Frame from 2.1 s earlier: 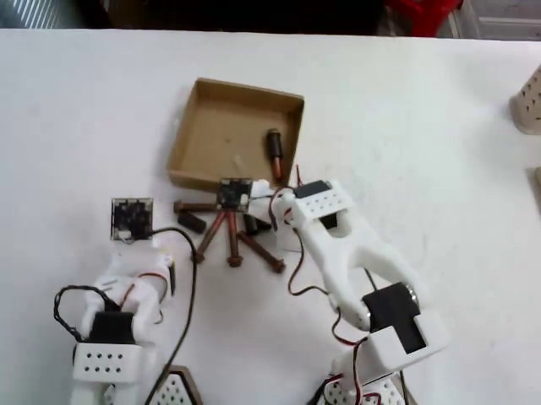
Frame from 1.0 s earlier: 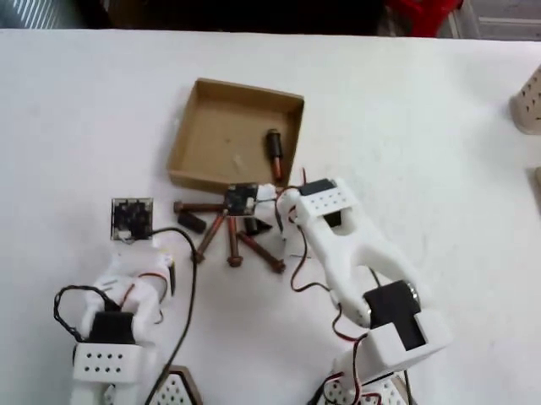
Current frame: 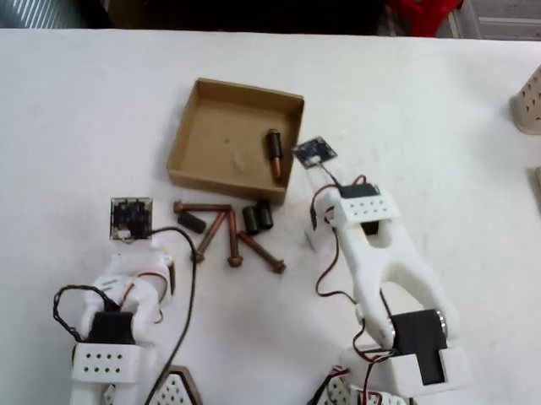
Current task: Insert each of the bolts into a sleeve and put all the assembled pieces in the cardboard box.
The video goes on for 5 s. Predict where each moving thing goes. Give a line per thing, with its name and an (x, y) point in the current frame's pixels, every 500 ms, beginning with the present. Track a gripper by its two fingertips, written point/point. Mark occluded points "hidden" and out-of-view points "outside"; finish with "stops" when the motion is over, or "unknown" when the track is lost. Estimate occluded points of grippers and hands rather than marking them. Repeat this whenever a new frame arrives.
copper-coloured bolt: (210, 236) (210, 236) hidden (210, 236) hidden hidden hidden (161, 231) (102, 234) stops
left gripper: (152, 246)/(165, 247) (166, 237)/(180, 239) (200, 231)/(213, 238) (197, 233)/(218, 242) (200, 234)/(218, 243) (205, 236)/(217, 242) (201, 231)/(208, 238) (153, 227)/(161, 232) (97, 232)/(108, 231) (99, 232)/(109, 235) (101, 233)/(110, 239)

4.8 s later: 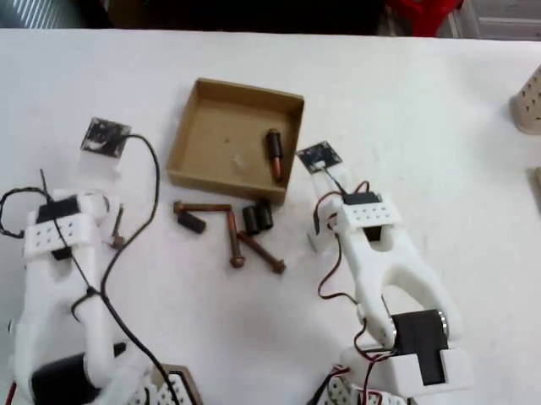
copper-coloured bolt: (102, 236) (100, 238) (107, 238) (120, 226) (133, 214) (146, 202) (148, 198) (149, 194) (136, 196) (112, 191) hidden
left gripper: (101, 233)/(110, 238) (102, 234)/(109, 241) (112, 234)/(117, 242) (125, 220)/(130, 229) (139, 206)/(144, 215) (152, 192)/(157, 202) (154, 189)/(159, 199) (155, 186)/(160, 196) (139, 184)/(147, 191) (115, 176)/(124, 182) (108, 179)/(118, 182)

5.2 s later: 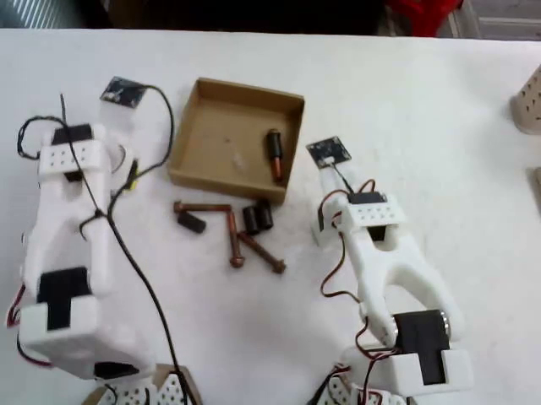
copper-coloured bolt: hidden (120, 211) (124, 223) (126, 226) (126, 226) (126, 226) (124, 224) (114, 178) (138, 151) (168, 158) (194, 171)
black sleeve: hidden hidden hidden (259, 216) (224, 210) (211, 205) (208, 223) stops
left gripper: (110, 182)/(121, 185) (112, 200)/(124, 200) (115, 212)/(126, 212) (117, 215)/(128, 214) (117, 215)/(128, 214) (116, 215)/(128, 214) (115, 212)/(127, 210) (106, 172)/(118, 170) (130, 148)/(144, 145) (162, 155)/(176, 153) (188, 169)/(203, 168)
right gripper: (323, 230)/(336, 225) (318, 227)/(331, 223) (300, 222)/(314, 219) (253, 218)/(267, 211) (216, 214)/(231, 206) (201, 209)/(219, 200) (199, 228)/(216, 219) (195, 230)/(213, 220) stops

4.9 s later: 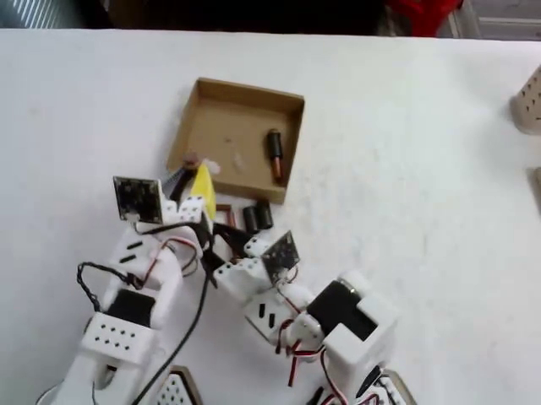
copper-coloured bolt: (192, 167) (201, 181) (200, 178) (199, 181) (206, 196) (203, 196) (202, 204) (203, 217) (204, 224) (205, 230) (205, 237)
left gripper: (186, 165)/(201, 165) (194, 178)/(210, 178) (194, 176)/(209, 176) (192, 178)/(207, 179) (199, 193)/(214, 195) (196, 193)/(211, 194) (195, 201)/(210, 202) (196, 213)/(211, 216) (178, 213)/(212, 212) (160, 212)/(212, 208) (142, 212)/(213, 204)

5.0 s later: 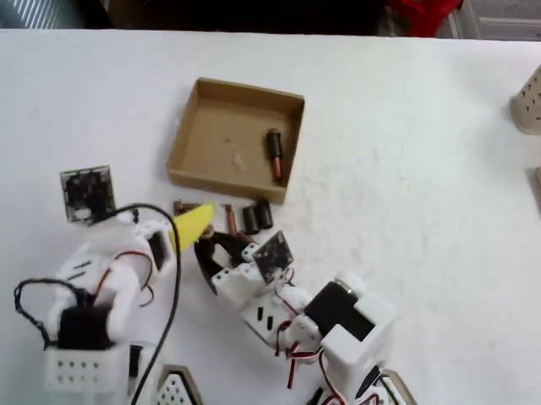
copper-coloured bolt: (205, 237) (232, 218) (256, 199) (272, 178) (263, 146) (262, 157) (263, 161) (265, 163) (265, 163) hidden hidden
black sleeve: (205, 236) (232, 217) (256, 198) (272, 176) (262, 142) hidden hidden hidden (263, 160) hidden hidden
left gripper: (142, 212)/(213, 204) (137, 223)/(175, 219) (135, 232)/(146, 232) (139, 238)/(150, 238) (143, 241)/(152, 241) (146, 245)/(156, 246) stops
right gripper: (197, 241)/(214, 233) (223, 222)/(240, 215) (248, 202)/(264, 196) (265, 180)/(280, 174) (255, 146)/(270, 140) (253, 157)/(267, 151) (255, 158)/(276, 150) (265, 156)/(286, 149) (266, 193)/(287, 185) (262, 204)/(282, 196) (259, 215)/(278, 207)

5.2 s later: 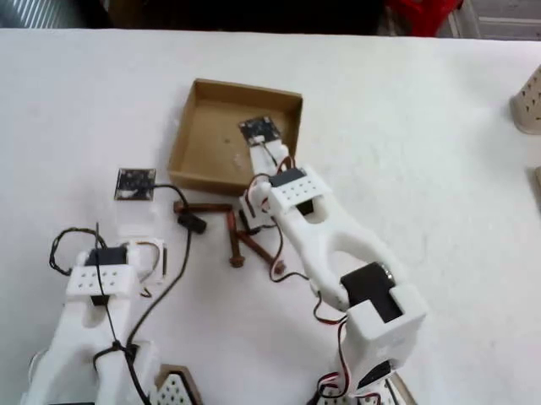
black sleeve: hidden hidden (286, 243) (314, 253) (328, 251) (328, 251) (328, 251) (328, 251) (341, 252) (373, 256) (391, 258)
left gripper: (149, 247)/(158, 248) (149, 247)/(158, 248) (149, 247)/(158, 248) (157, 242)/(166, 243) (188, 232)/(199, 234) (218, 229)/(232, 234) (221, 233)/(236, 241) (224, 238)/(240, 249) (219, 234)/(228, 249) (219, 235)/(219, 252) (222, 237)/(220, 254)
right gripper: (257, 219)/(276, 212) (261, 226)/(276, 220) (279, 242)/(293, 237) (307, 250)/(321, 247) (320, 247)/(335, 246) (320, 247)/(335, 246) (320, 247)/(335, 246) (320, 247)/(335, 246) (334, 248)/(348, 247) (366, 251)/(381, 252) (385, 253)/(399, 255)

